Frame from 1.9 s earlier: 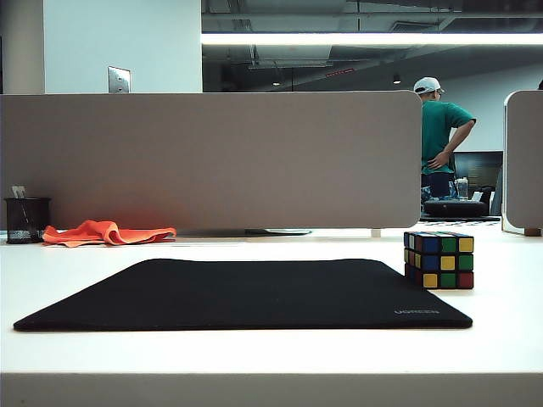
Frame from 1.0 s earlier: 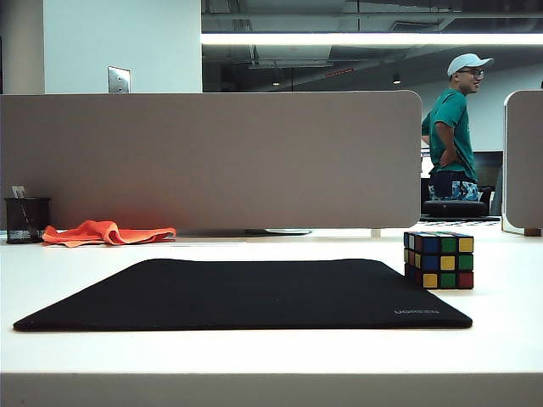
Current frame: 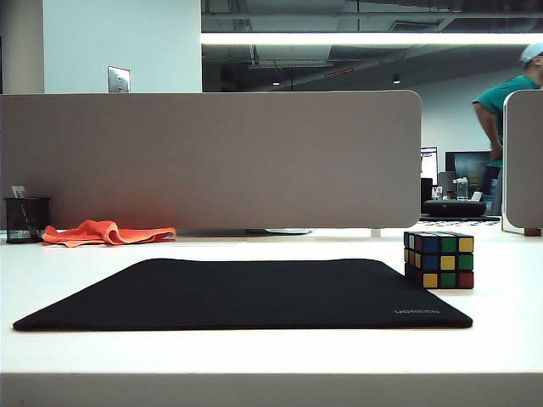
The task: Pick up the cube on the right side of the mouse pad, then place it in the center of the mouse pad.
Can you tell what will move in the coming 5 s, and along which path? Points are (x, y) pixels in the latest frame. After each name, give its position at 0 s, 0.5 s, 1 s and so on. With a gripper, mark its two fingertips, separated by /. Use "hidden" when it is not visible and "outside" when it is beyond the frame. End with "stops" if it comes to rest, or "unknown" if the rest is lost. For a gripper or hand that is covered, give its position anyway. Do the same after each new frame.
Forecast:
Rubik's cube: (439, 260) (439, 260) (439, 260) (439, 260) (439, 260) (439, 260) (439, 260) (439, 258) (426, 226) (379, 129) (289, 132)
robot's left gripper: outside outside (35, 17)/(36, 17) (53, 34)/(76, 19) (56, 39)/(80, 22) (55, 41)/(79, 23) (54, 43)/(78, 25) stops
robot's right gripper: outside outside (524, 49)/(527, 50) (459, 102)/(526, 108) (419, 181)/(487, 185) (417, 227)/(484, 223) (402, 245)/(470, 246) (412, 252)/(461, 253) (414, 234)/(462, 233) (356, 112)/(397, 120) (267, 114)/(309, 125)

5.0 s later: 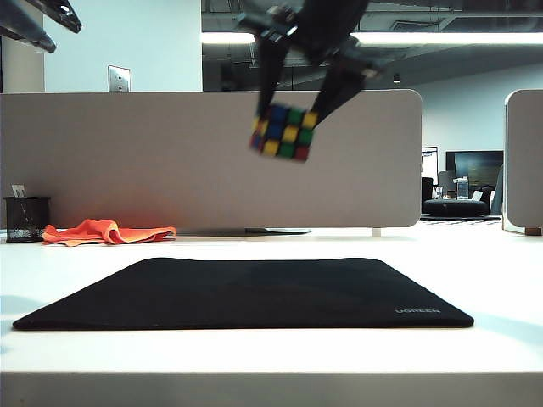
Rubik's cube: (283, 133) (264, 234) (266, 256) stops
robot's left gripper: (52, 46)/(76, 29) (49, 50)/(73, 32) (49, 50)/(73, 33) (51, 44)/(52, 43) outside outside outside outside outside outside outside
robot's right gripper: (262, 119)/(305, 130) (239, 227)/(283, 228) (236, 199)/(293, 202) (383, 16)/(383, 16) outside outside outside outside outside outside outside

